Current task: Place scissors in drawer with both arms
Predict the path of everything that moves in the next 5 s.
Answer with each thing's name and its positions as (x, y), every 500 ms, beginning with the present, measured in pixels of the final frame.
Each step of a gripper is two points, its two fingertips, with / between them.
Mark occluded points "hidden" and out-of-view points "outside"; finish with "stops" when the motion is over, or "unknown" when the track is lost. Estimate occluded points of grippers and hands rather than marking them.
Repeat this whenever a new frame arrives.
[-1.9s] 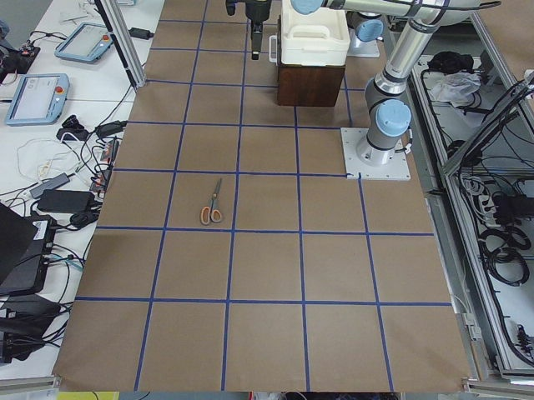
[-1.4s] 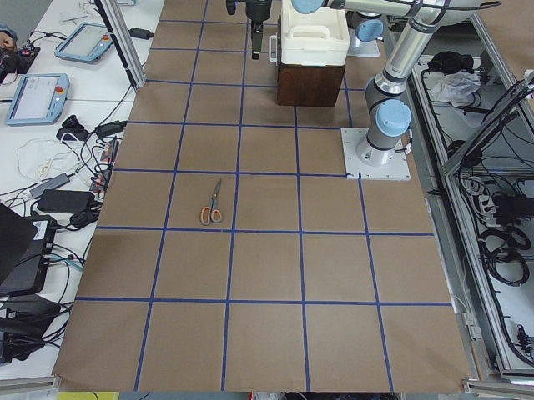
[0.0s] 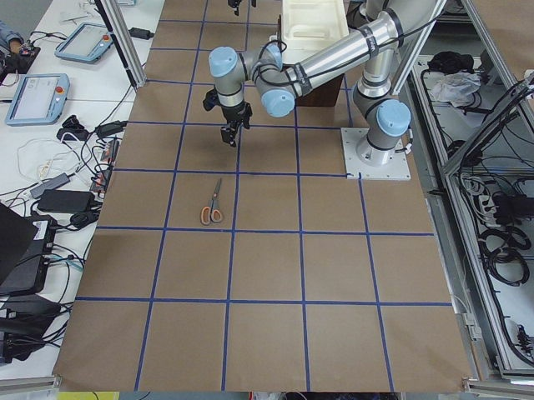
robot's left gripper: (234, 146)/(247, 129) (221, 173)/(239, 161) (209, 186)/(232, 183) (200, 196)/(222, 201) (196, 199)/(218, 204) (198, 201)/(220, 204) (198, 200)/(219, 204) (200, 203)/(220, 206) (203, 203)/(222, 205) stops
robot's right gripper: (237, 16)/(253, 8) (239, 32)/(257, 25) (242, 42)/(261, 35) (248, 48)/(266, 40) (250, 52)/(268, 44) (253, 53)/(271, 44) (254, 55)/(271, 46) (254, 56)/(271, 47) (255, 58)/(272, 49) stops

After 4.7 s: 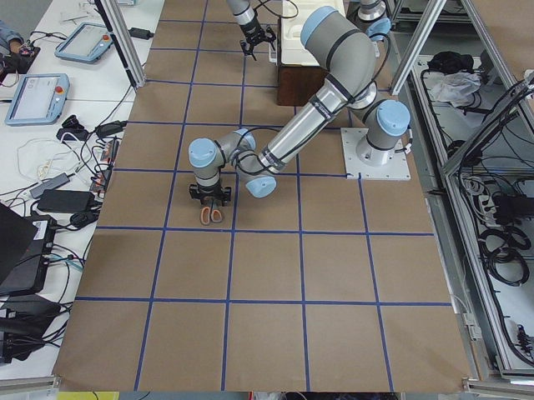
orange-handled scissors: (213, 205) (213, 205) (213, 205) (213, 198) (213, 183) (221, 148) (235, 97) (245, 76) (250, 72) stops
wooden drawer with white handle: (295, 54) (293, 54) (292, 54) (289, 54) (288, 54) (286, 54) (284, 54) (281, 54) (278, 54) (276, 54) (274, 54)
robot's left gripper: (204, 202)/(223, 203) (206, 202)/(222, 204) (210, 203)/(218, 203) (208, 200)/(216, 201) (210, 180)/(219, 181) (217, 142)/(226, 142) (229, 98)/(238, 98) (242, 71)/(251, 71) (246, 72)/(255, 71) stops
robot's right gripper: (257, 60)/(274, 51) (256, 61)/(273, 52) (252, 61)/(270, 53) (248, 62)/(266, 54) (247, 62)/(264, 54) (245, 62)/(262, 54) (242, 62)/(260, 55) (239, 63)/(257, 56) (236, 61)/(254, 54) stops

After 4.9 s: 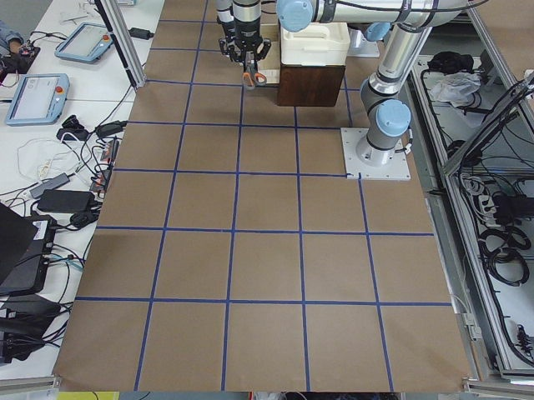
wooden drawer with white handle: (275, 54) (272, 54) (270, 54) (268, 54) (266, 54) (263, 54) (261, 54) stops
robot's right gripper: (233, 61)/(251, 54) (231, 61)/(249, 54) (229, 60)/(247, 53) (227, 60)/(245, 53) (224, 61)/(242, 54) (222, 61)/(240, 55) (219, 60)/(237, 53) stops

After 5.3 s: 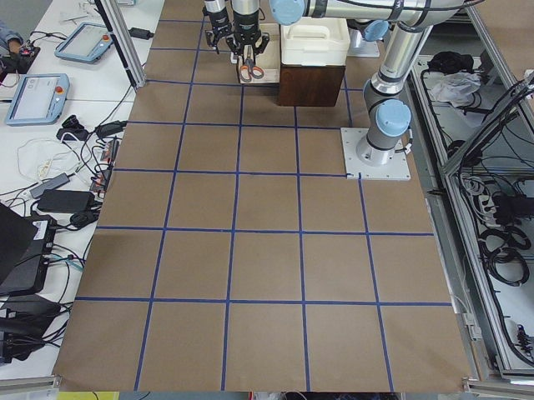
orange-handled scissors: (250, 64) (249, 65) (250, 64) (254, 59) (257, 50) (260, 46) (264, 46) (267, 46) (267, 51) (267, 57) (267, 58)
robot's left gripper: (245, 65)/(254, 64) (245, 65)/(254, 64) (245, 67)/(254, 66) (252, 59)/(260, 58) (254, 53)/(262, 52) (256, 46)/(263, 45) (261, 47)/(268, 46) (264, 47)/(271, 46) (263, 47)/(272, 46) (258, 46)/(276, 43) (256, 44)/(274, 41)
robot's right gripper: (219, 55)/(237, 48) (218, 40)/(235, 32) (218, 11)/(229, 1) outside outside outside outside outside outside outside outside

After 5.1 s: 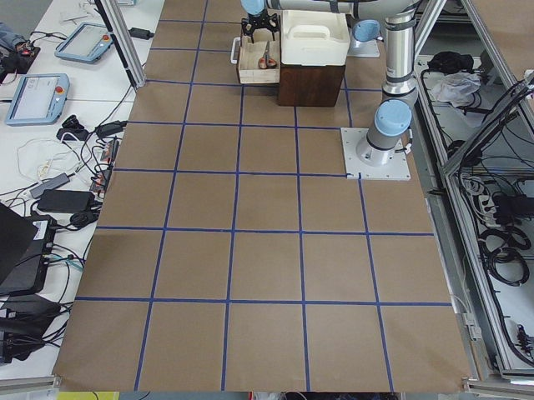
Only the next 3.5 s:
robot's left gripper: (253, 42)/(272, 39) (239, 40)/(260, 34) (235, 45)/(254, 35) (237, 50)/(246, 36) (242, 52)/(245, 36) stops

